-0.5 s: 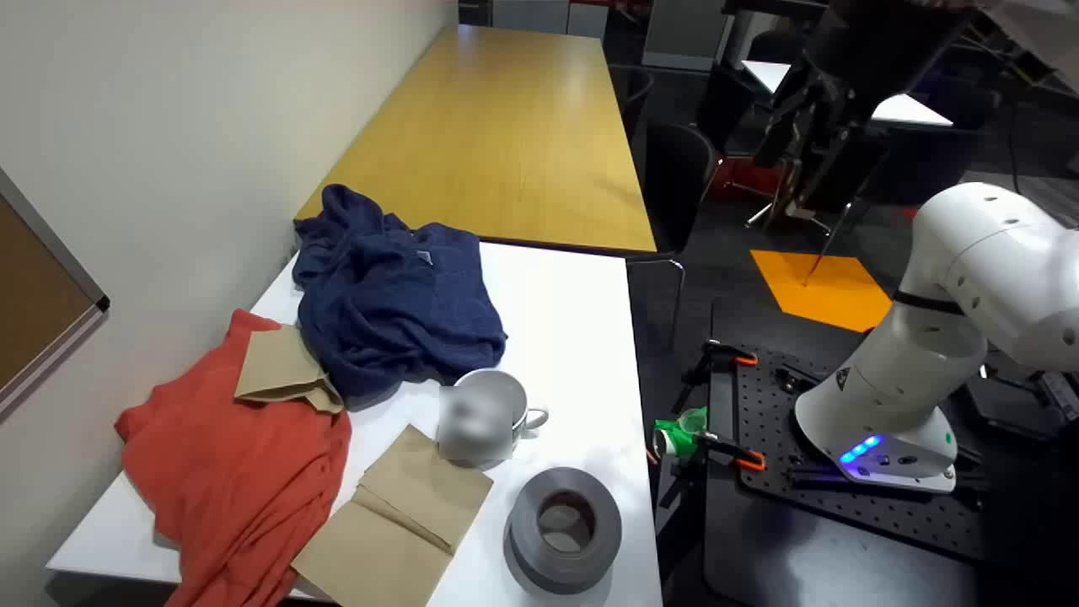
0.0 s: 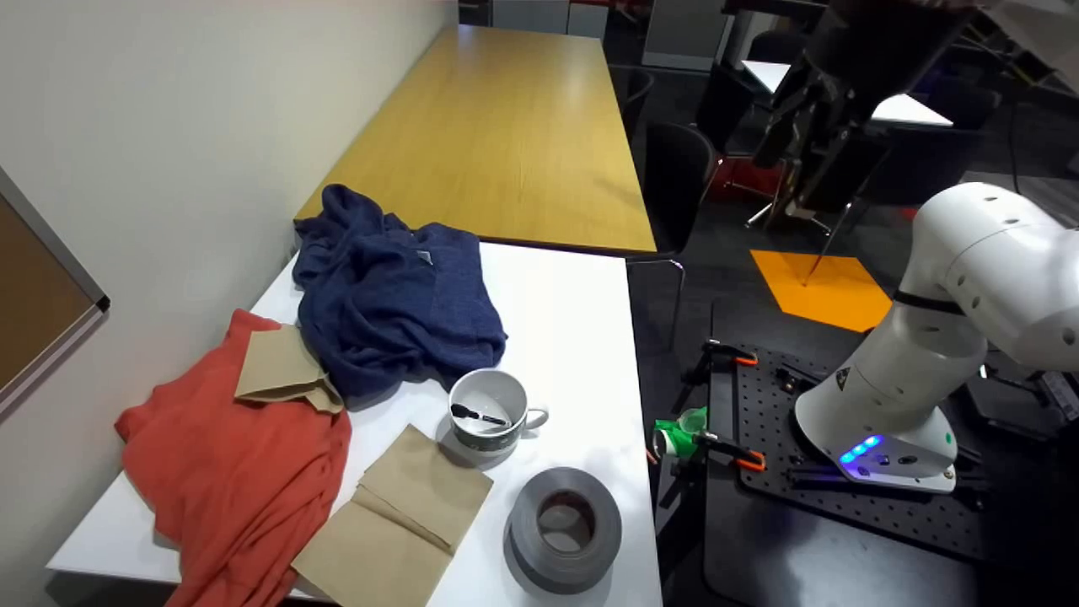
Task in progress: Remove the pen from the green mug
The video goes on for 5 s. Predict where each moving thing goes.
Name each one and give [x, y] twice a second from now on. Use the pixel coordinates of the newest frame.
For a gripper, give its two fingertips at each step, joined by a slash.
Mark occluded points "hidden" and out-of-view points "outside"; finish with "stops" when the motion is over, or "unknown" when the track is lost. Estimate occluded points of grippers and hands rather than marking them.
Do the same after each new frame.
gripper: [756, 167]/[772, 227] [704, 184]/[715, 244] [615, 255]/[629, 317] [564, 320]/[578, 382] [538, 351]/[551, 411] [534, 355]/[547, 414] [519, 365]/[531, 420] [497, 375]/[504, 411] [490, 390]/[496, 419] [485, 397]/[489, 424] [482, 413]/[483, 425]

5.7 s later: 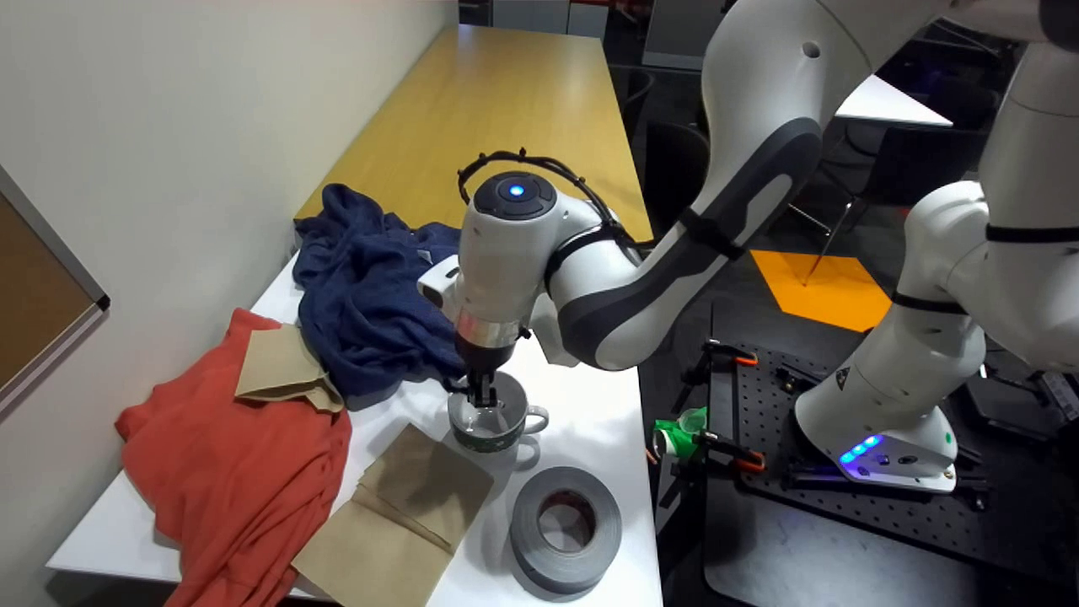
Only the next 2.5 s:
black and white pen: [474, 395] [493, 343] [529, 328] [551, 349] [559, 380] [564, 394]
gripper: [473, 393]/[473, 400] [487, 335]/[487, 342] [531, 319]/[530, 325] [556, 346]/[554, 352] [561, 378]/[558, 384] [568, 376]/[561, 388]

